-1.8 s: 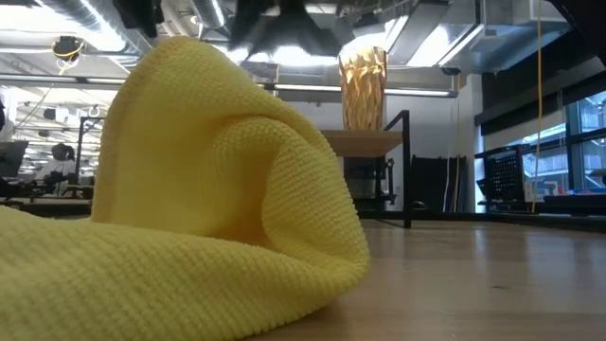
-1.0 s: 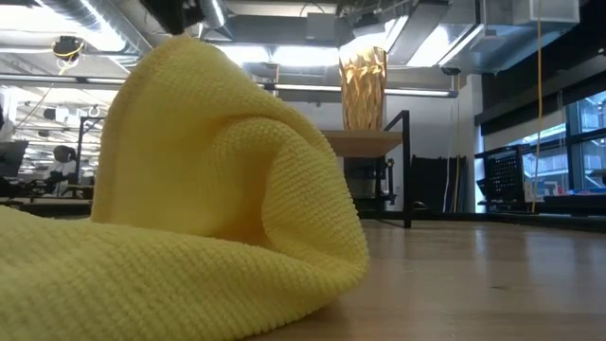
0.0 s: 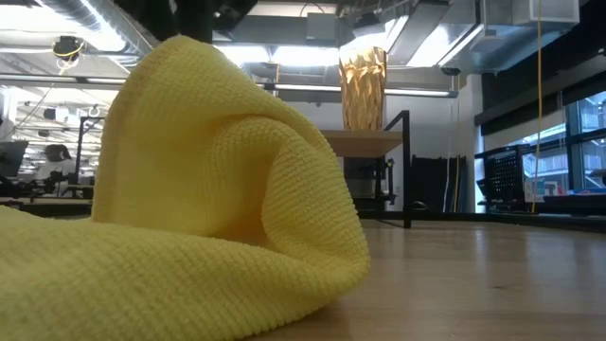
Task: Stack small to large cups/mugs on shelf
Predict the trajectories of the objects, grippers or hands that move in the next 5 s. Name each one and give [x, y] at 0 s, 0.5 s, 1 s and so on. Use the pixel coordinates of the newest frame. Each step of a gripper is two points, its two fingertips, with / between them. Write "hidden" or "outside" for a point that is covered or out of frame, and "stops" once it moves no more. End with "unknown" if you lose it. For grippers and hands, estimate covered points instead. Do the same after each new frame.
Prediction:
dark green cup: hidden hidden hidden hidden [276, 45] [289, 70] [307, 85] [309, 93] [307, 93] [309, 97] [313, 98]
robot's left gripper: [198, 57]/[169, 48] [176, 99]/[147, 93] [199, 109]/[176, 107] [189, 108]/[187, 108] [251, 18]/[251, 18] [283, 39]/[283, 39] [307, 54]/[307, 54] [311, 63]/[311, 63] [308, 64]/[308, 64] [313, 72]/[313, 72] [313, 71]/[314, 69]

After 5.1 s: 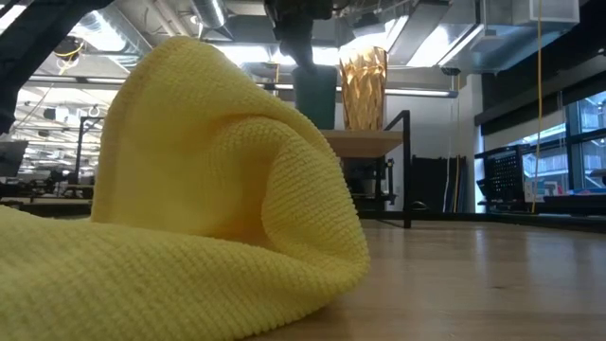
robot's left gripper: [314, 71]/[314, 69] [313, 57]/[313, 55] [261, 32]/[261, 30] [163, 2]/outside [24, 17]/[22, 9] outside outside outside outside outside outside

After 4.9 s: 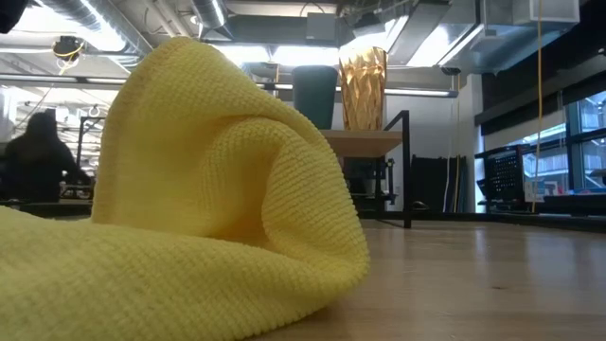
red and white patterned mug: hidden hidden hidden hidden hidden hidden [6, 131] [36, 92] [113, 36] [211, 44] [242, 75]
robot's left gripper: outside outside outside outside outside outside outside [17, 76]/[17, 76] [110, 19]/[110, 19] [208, 32]/[209, 32] [234, 65]/[234, 65]

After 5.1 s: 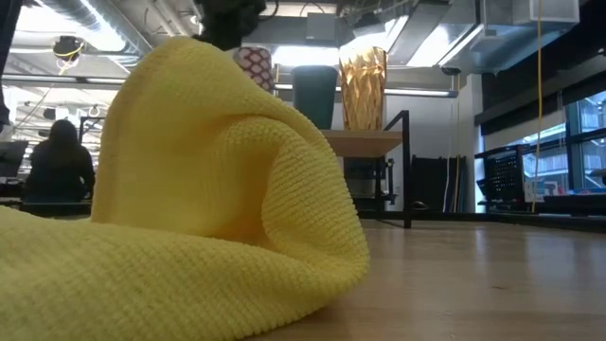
red and white patterned mug: [245, 81] [251, 94] [256, 97] stops
robot's left gripper: [238, 70]/[238, 70] [242, 88]/[242, 88] [251, 85]/[251, 85] [247, 86]/[248, 85] [249, 85]/[250, 84] [246, 91]/[248, 90] [250, 91]/[251, 90] [253, 91]/[254, 90] [252, 84]/[253, 83] stops

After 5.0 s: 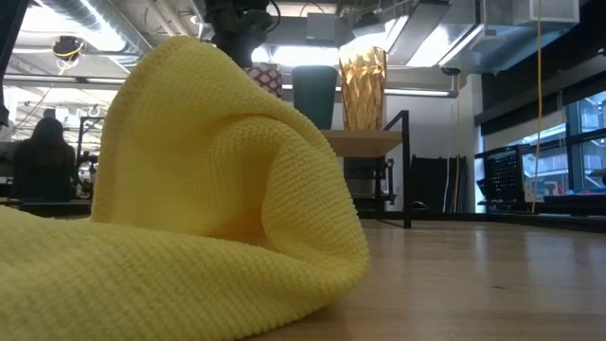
robot's left gripper: [250, 83]/[251, 82] [252, 90]/[253, 89] [254, 90]/[256, 89] [252, 86]/[256, 83] [227, 82]/[231, 79] [224, 36]/[227, 31] [229, 73]/[231, 69] [244, 75]/[246, 72] [231, 79]/[232, 78] [242, 74]/[244, 72] [242, 78]/[243, 77]

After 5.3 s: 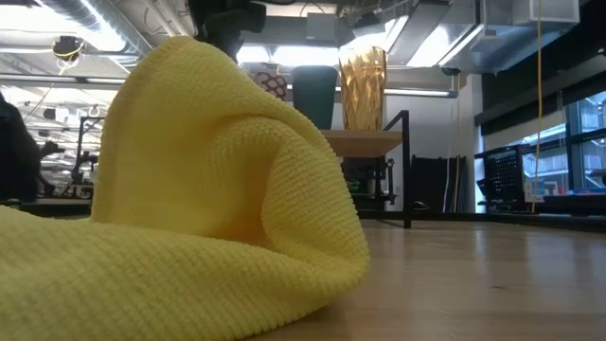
robot's left gripper: [236, 93]/[237, 92] [245, 90]/[246, 89] [246, 90]/[248, 89] [212, 66]/[213, 64] [87, 5]/outside outside outside outside outside outside outside

